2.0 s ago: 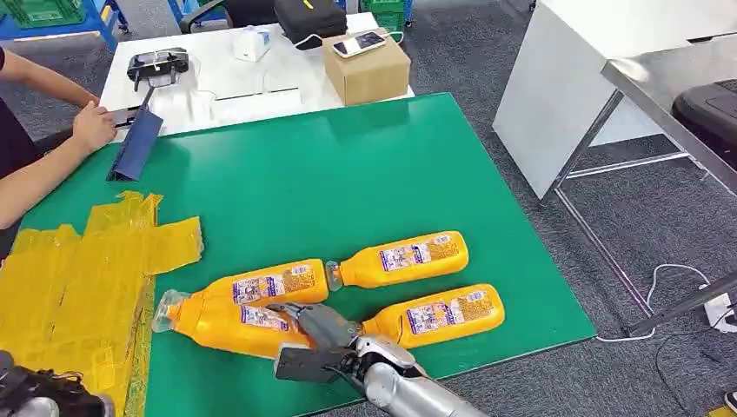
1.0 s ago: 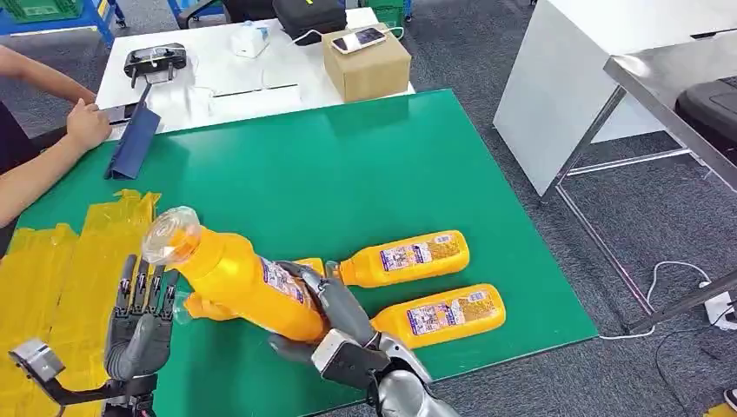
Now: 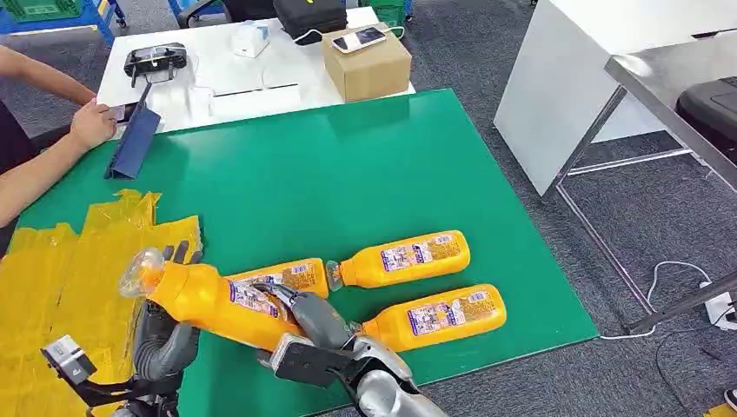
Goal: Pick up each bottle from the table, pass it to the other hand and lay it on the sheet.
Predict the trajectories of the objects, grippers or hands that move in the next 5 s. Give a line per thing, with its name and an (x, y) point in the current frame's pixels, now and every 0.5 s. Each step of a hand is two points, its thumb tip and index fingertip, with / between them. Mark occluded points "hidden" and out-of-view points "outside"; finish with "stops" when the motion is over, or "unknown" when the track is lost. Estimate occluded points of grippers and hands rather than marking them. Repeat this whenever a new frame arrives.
orange detergent bottle: (221, 305) (222, 310) (223, 315) (225, 320) (140, 278) (102, 254) (134, 256) (165, 258) (183, 257) (181, 251) (179, 245)
orange detergent bottle: (256, 289) (256, 289) (256, 289) (256, 289) (256, 289) (254, 290) (248, 292) (243, 294) (245, 298) (258, 305) (271, 312)
left robot hand: (187, 323)/(199, 252) (200, 327)/(211, 263) (214, 331)/(224, 274) (228, 335)/(236, 285) (177, 280)/(150, 234) (156, 250)/(115, 207) (180, 259)/(159, 214) (204, 269)/(202, 221) (206, 269)/(219, 218) (174, 257)/(196, 200) (143, 245)/(173, 182)
right robot hand: (260, 357)/(253, 285) (258, 361)/(248, 289) (256, 365)/(243, 293) (253, 369)/(238, 297) (256, 347)/(253, 269) (258, 333)/(260, 252) (258, 330)/(253, 251) (258, 328)/(247, 250) (264, 325)/(248, 250) (279, 321)/(261, 251) (294, 318)/(274, 252)

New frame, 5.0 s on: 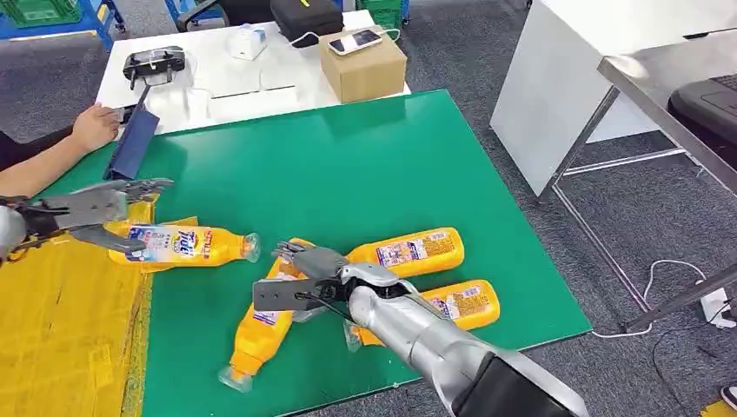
orange detergent bottle: (179, 245) (181, 238) (180, 240) (106, 232) (55, 219) (40, 170) (69, 157) (75, 160) stops
orange detergent bottle: (271, 312) (280, 316) (274, 325) (275, 326) (276, 325) (278, 322) (281, 319) (285, 323) (291, 326) (298, 326) (314, 290)
orange detergent bottle: (398, 256) (398, 256) (400, 256) (400, 256) (400, 256) (400, 256) (400, 256) (403, 259) (414, 259) (435, 257) (455, 253)
left robot hand: (143, 245)/(173, 182) (134, 280)/(154, 207) (149, 295)/(164, 220) (154, 290)/(173, 213) (168, 272)/(185, 197) (189, 263)/(207, 189) (205, 259)/(227, 185) (222, 250)/(246, 176) (236, 243)/(261, 169) (245, 239)/(272, 165) (231, 245)/(254, 171)
right robot hand: (294, 318)/(274, 252) (288, 319)/(271, 255) (271, 313)/(245, 253) (264, 315)/(231, 268) (274, 323)/(244, 279) (290, 327)/(259, 285) (302, 326)/(267, 286) (307, 330)/(271, 294) (312, 332)/(275, 300) (316, 334)/(281, 302) (330, 311)/(307, 269)
human hand on the right: (97, 104)/(116, 113) (78, 101)/(94, 109) (101, 226)/(124, 207) (44, 225)/(59, 211) (18, 223)/(37, 210) (30, 191)/(75, 204) (64, 180)/(96, 204) (31, 195)/(56, 201) (11, 203)/(33, 199) stops

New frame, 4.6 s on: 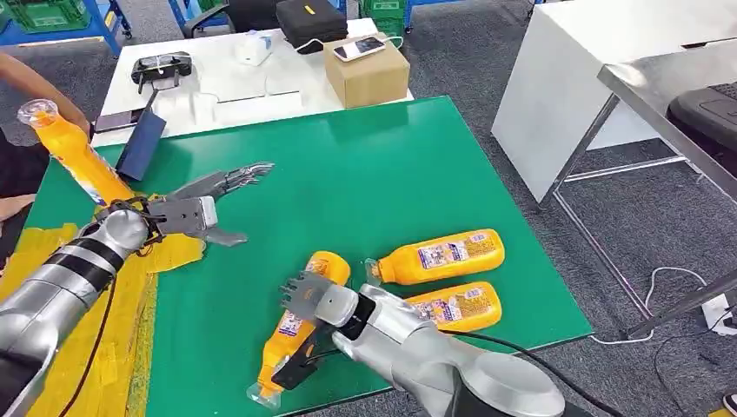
orange detergent bottle: (299, 326) (318, 281) (307, 207) (280, 198) (279, 194) (267, 201) (242, 218) (219, 243) (217, 255) (220, 264) (220, 265)
orange detergent bottle: (439, 257) (459, 252) stops
left robot hand: (246, 238)/(274, 165) (227, 247)/(249, 173) (226, 242)/(231, 166) (223, 229)/(222, 154) (208, 236)/(217, 169) (209, 244)/(213, 170) (224, 254)/(219, 166) (227, 264)/(231, 190) (222, 271)/(234, 220) (222, 275)/(233, 238) (222, 275)/(232, 238)
right robot hand: (317, 334)/(282, 302) (334, 305)/(313, 260) (326, 236)/(309, 180) (294, 233)/(289, 167) (286, 234)/(292, 169) (276, 238)/(284, 182) (258, 253)/(261, 198) (240, 278)/(237, 219) (237, 287)/(235, 230) (240, 295)/(238, 238) (239, 299)/(238, 237)
human hand on the right: (11, 200)/(35, 197) (9, 202)/(29, 197) (28, 81)/(51, 94) (82, 87)/(102, 102) (93, 89)/(112, 104) (88, 87)/(104, 99) (90, 88)/(105, 100) stops
human hand on the left: (78, 127)/(90, 135) (76, 127)/(86, 134) (71, 120)/(83, 129) (75, 113)/(89, 117) stops

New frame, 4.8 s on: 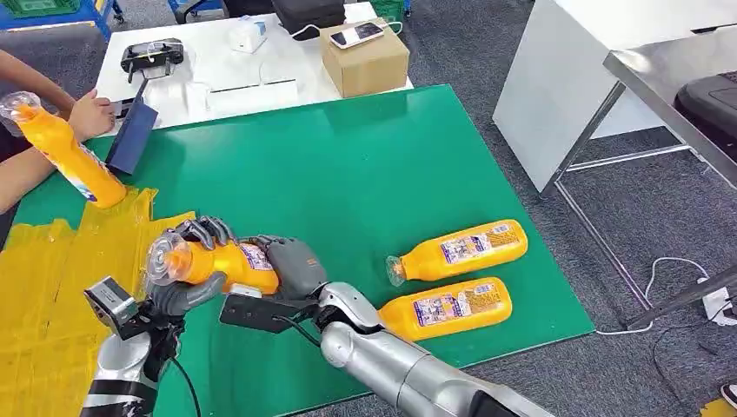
orange detergent bottle: (221, 265) (218, 265) (195, 259) (167, 251) (137, 266) (105, 296) (83, 326) (80, 350) (78, 355) (66, 343) (53, 332)
left robot hand: (222, 276)/(234, 240) (221, 273)/(230, 237) (204, 271)/(209, 229) (182, 271)/(183, 220) (166, 291)/(169, 235) (154, 323)/(163, 267) (152, 363)/(156, 296) (153, 381)/(133, 296) (143, 364)/(105, 273) (139, 364)/(99, 272) (135, 364)/(93, 272)
right robot hand: (242, 296)/(240, 240) (234, 303)/(235, 232) (231, 300)/(233, 227) (229, 294)/(232, 224) (251, 294)/(252, 221) (289, 299)/(286, 219) (332, 325)/(323, 242) (377, 357)/(360, 282) (410, 356)/(386, 289) (435, 363)/(409, 295) (459, 369)/(433, 302)
human hand on the left: (75, 111)/(89, 113) (75, 111)/(89, 113) (75, 111)/(89, 113) (75, 112)/(89, 114) (75, 112)/(89, 114) (75, 112)/(89, 114) (75, 112)/(89, 114) (76, 113)/(90, 115) (75, 114)/(89, 118) (74, 117)/(85, 124) (72, 121)/(82, 131)

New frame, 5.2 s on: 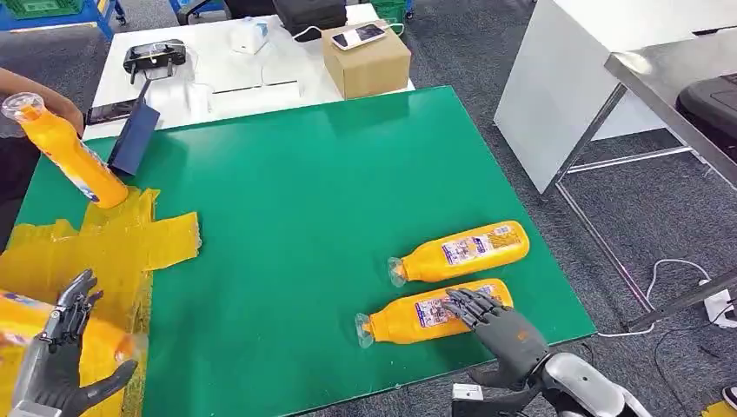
orange detergent bottle: (48, 327) (13, 210) (20, 177) (35, 167) stops
orange detergent bottle: (439, 311) (439, 311) (435, 310) (429, 308) (414, 308) (404, 314) (398, 309) (393, 304) (370, 291) (342, 277) (319, 262)
orange detergent bottle: (463, 251) (463, 251) (461, 248) (459, 244) (456, 239) stops
left robot hand: (134, 364)/(91, 272) (136, 357)/(92, 264) (143, 346)/(103, 253) (152, 335)/(116, 243) (158, 334)/(124, 243) (158, 339)/(124, 247) (161, 334)/(128, 241) (164, 329)/(132, 236) (159, 325)/(142, 241) (152, 322)/(154, 248) (150, 320)/(168, 252)
right robot hand: (469, 372)/(442, 304) (481, 355)/(456, 287) (481, 341)/(458, 278) (475, 329)/(454, 271) (461, 326)/(440, 269) (452, 335)/(430, 277) (438, 328)/(416, 274) (423, 322)/(401, 271) (397, 318)/(385, 261) (367, 315)/(367, 250) (341, 311)/(352, 239)
human hand on the right: outside (16, 207)/(50, 218) (14, 190)/(33, 204) (11, 178)/(15, 198) (10, 201)/(11, 226) (15, 200)/(12, 225) (18, 191)/(19, 208) (20, 182)/(26, 192) stops
human hand on the left: (71, 122)/(81, 134) (71, 122)/(81, 134) (71, 122)/(81, 134) (71, 122)/(81, 134) (70, 122)/(80, 133) (68, 121)/(79, 129) (70, 120)/(84, 120) (71, 120)/(89, 111) stops

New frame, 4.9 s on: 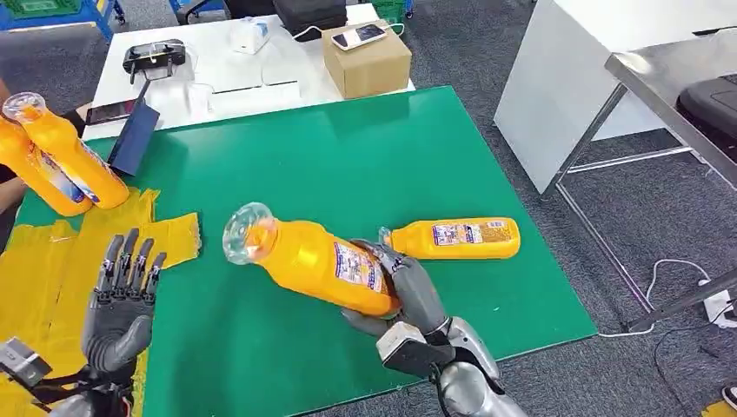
orange detergent bottle: (320, 265) (314, 252) (303, 245) (273, 259) (248, 275) (239, 286) (246, 287) (240, 288) (213, 278) (164, 292) (122, 306)
left robot hand: (146, 319)/(164, 253) (165, 322)/(184, 247) (186, 325)/(204, 244) (213, 334)/(223, 256) (244, 332)/(242, 256) (268, 323)/(261, 246) (272, 328)/(276, 249) (274, 325)/(262, 247) (240, 308)/(222, 237) (189, 312)/(178, 252) (154, 321)/(151, 268)
right robot hand: (343, 312)/(354, 241) (333, 304)/(348, 232) (318, 301)/(336, 229) (285, 316)/(301, 246) (263, 331)/(273, 262) (261, 339)/(265, 271) (263, 336)/(269, 273) (260, 339)/(262, 269) (274, 344)/(277, 266) (321, 330)/(322, 249) (383, 315)/(376, 240)
human hand on the right: (21, 179)/(29, 188) (21, 179)/(29, 188) (21, 178)/(29, 188) (21, 177)/(29, 187) (21, 176)/(29, 187) (21, 177)/(29, 187) (21, 180)/(29, 189) (21, 178)/(29, 187) (21, 179)/(29, 188) (21, 180)/(29, 189) (99, 103)/(124, 113)

